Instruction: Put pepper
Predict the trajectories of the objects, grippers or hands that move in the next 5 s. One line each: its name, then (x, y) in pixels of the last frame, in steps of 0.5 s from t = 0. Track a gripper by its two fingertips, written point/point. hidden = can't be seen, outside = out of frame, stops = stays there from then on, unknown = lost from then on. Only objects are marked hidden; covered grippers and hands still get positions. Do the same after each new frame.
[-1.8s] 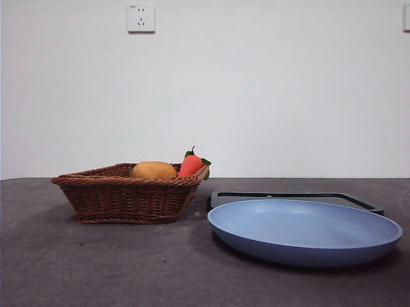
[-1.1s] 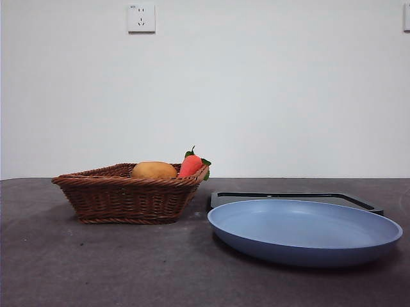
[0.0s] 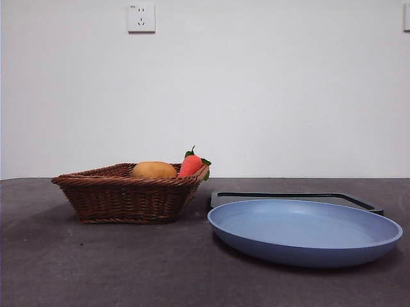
blue plate: (305, 233) (305, 233) (305, 233) (303, 233) (310, 153) (318, 87) (325, 64) (324, 64) (324, 64) (295, 122) (263, 139)
green pepper: hidden hidden hidden hidden hidden hidden hidden hidden (135, 168) (195, 89) (225, 115)
left gripper: outside outside outside outside outside (72, 106)/(106, 95) (107, 175)/(140, 171) (113, 198)/(137, 195) (122, 173)/(137, 175) (182, 103)/(200, 97) (207, 124)/(228, 125)
right gripper: outside (400, 35)/(409, 36) (357, 161)/(394, 176) (350, 226)/(372, 228) (364, 143)/(377, 147) (379, 75)/(387, 80) (391, 53)/(398, 59) (390, 53)/(397, 59) (389, 53)/(397, 59) (358, 118)/(364, 122) (327, 135)/(333, 138)

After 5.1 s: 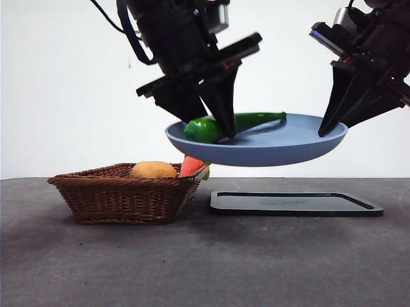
blue plate: (256, 139) (260, 138) (288, 133) (288, 173) (288, 191) stops
green pepper: (230, 126) (236, 129) (268, 126) (279, 168) (282, 186) stops
right gripper: (320, 136)/(327, 139) (323, 136)/(330, 139) (348, 134)/(353, 137) (339, 173)/(345, 175) (333, 190)/(347, 194) (348, 99)/(368, 108) outside outside outside outside outside

